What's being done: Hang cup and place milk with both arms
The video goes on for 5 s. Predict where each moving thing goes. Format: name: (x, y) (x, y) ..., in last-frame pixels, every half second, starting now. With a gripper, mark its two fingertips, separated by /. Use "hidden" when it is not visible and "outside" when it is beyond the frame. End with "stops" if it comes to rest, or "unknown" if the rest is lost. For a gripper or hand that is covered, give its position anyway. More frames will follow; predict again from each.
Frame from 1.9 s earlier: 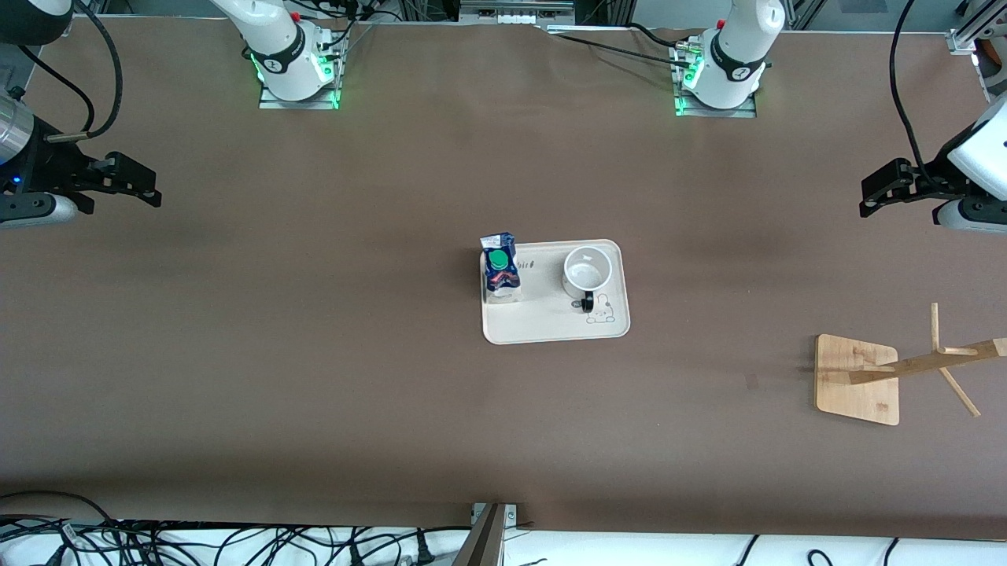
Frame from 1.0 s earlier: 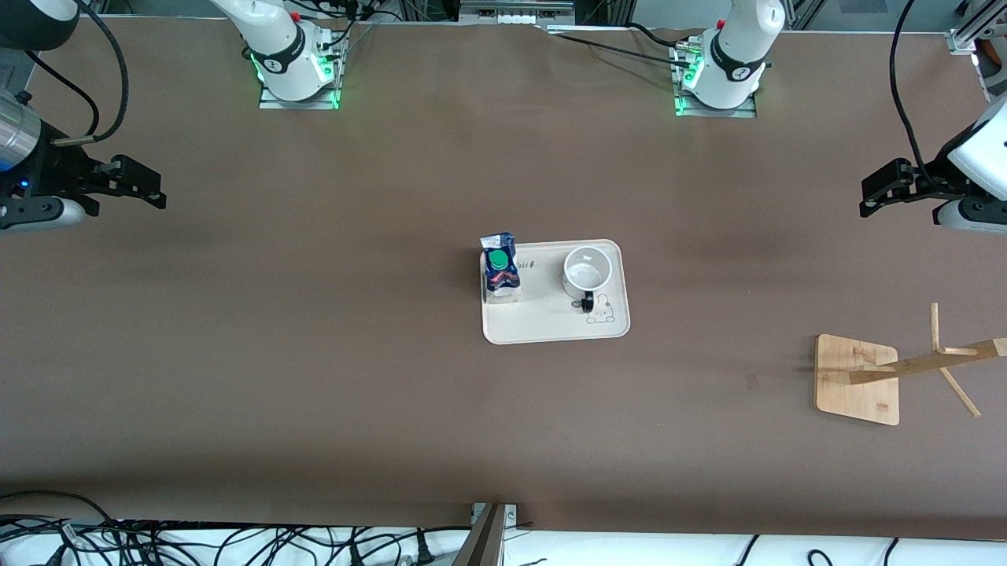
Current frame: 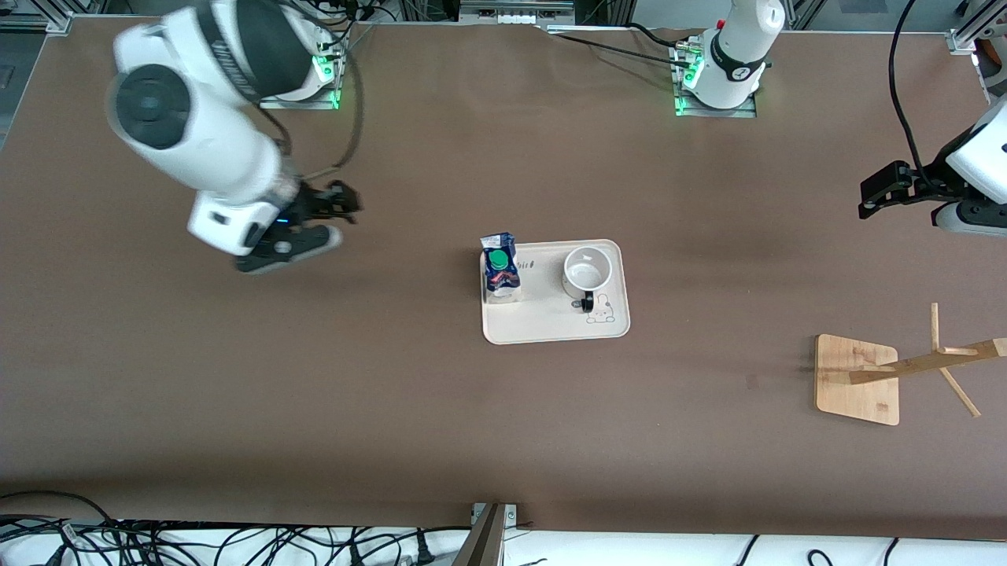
blue and white milk carton: (500, 267) (500, 267) (500, 267) (500, 267) (500, 267) (485, 274) (466, 282) (409, 297) (304, 305) (284, 305) (282, 303)
robot's left gripper: (864, 213)/(931, 220) (864, 213)/(931, 220) (864, 213)/(931, 220) (864, 213)/(931, 220) (864, 213)/(931, 220) (864, 213)/(931, 220) (861, 214)/(928, 221) (849, 223)/(914, 230) (829, 223)/(893, 228) (805, 223)/(867, 225) (656, 251)/(710, 249)
robot's right gripper: (301, 239)/(354, 221) (419, 249)/(469, 236) (462, 257)/(510, 247) (472, 265)/(518, 255) (477, 269)/(517, 260) (488, 270)/(505, 266) (469, 273)/(487, 270) (387, 292)/(407, 289) (277, 309)/(297, 306) (256, 309)/(276, 307) (250, 302)/(272, 300)

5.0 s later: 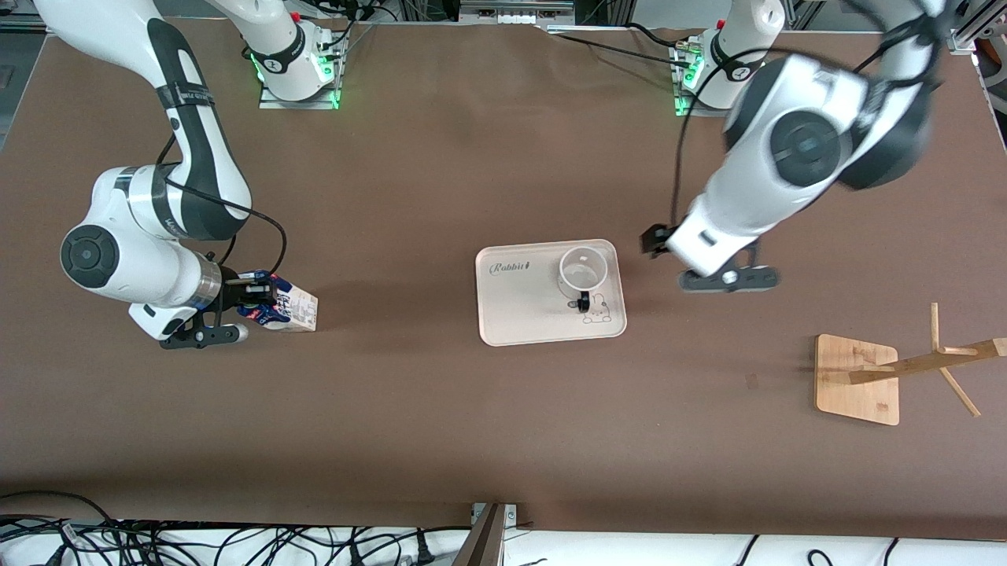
white smiley mug: (584, 274) (584, 274) (584, 274) (584, 274) (584, 274) (589, 280) (642, 281) (788, 316) (859, 322) (914, 321) (937, 313)
robot's left gripper: (652, 253)/(706, 251) (590, 276)/(639, 274) (550, 279)/(593, 272) (543, 278)/(585, 271) (548, 281)/(576, 276) (561, 283)/(563, 283) (609, 293)/(612, 292) (748, 320)/(751, 319) (868, 334)/(870, 333) (897, 333)/(900, 332) (923, 324)/(925, 323)
robot's right gripper: (250, 302)/(272, 300) (232, 302)/(277, 298) (209, 315)/(257, 308) (159, 284)/(213, 276) (100, 202)/(161, 192) (94, 199)/(157, 189) (94, 211)/(158, 201) stops

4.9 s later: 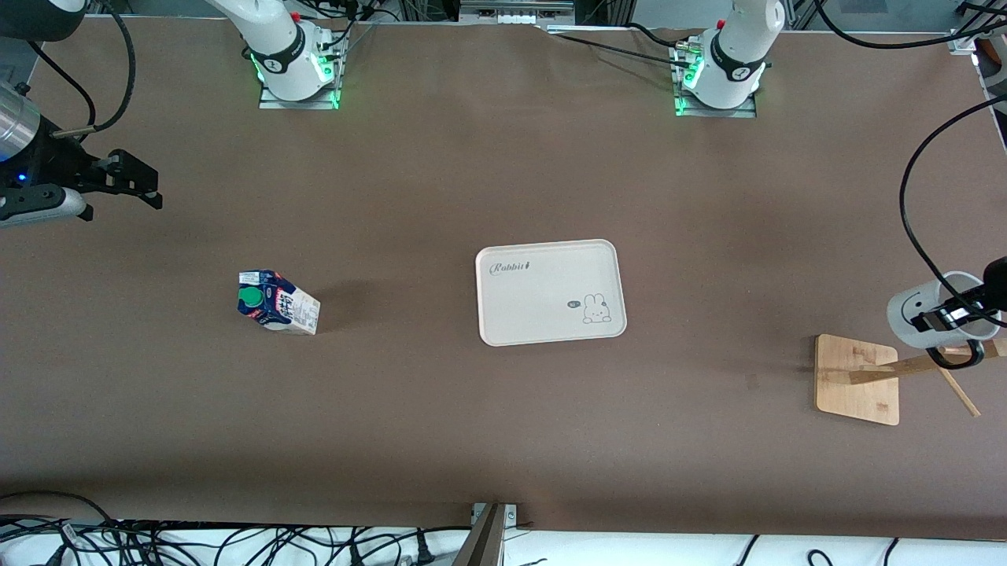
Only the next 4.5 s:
white smiley mug: (935, 313) (953, 310) (935, 334) (921, 353) stops
robot's left gripper: (919, 325)/(921, 324) (938, 320)/(940, 319) (944, 319)/(955, 315) (917, 302)/(960, 289) (891, 261)/(950, 256) (878, 247)/(944, 245) (878, 217)/(942, 216) (880, 210)/(944, 208) (884, 221)/(949, 219) (883, 221)/(948, 219)

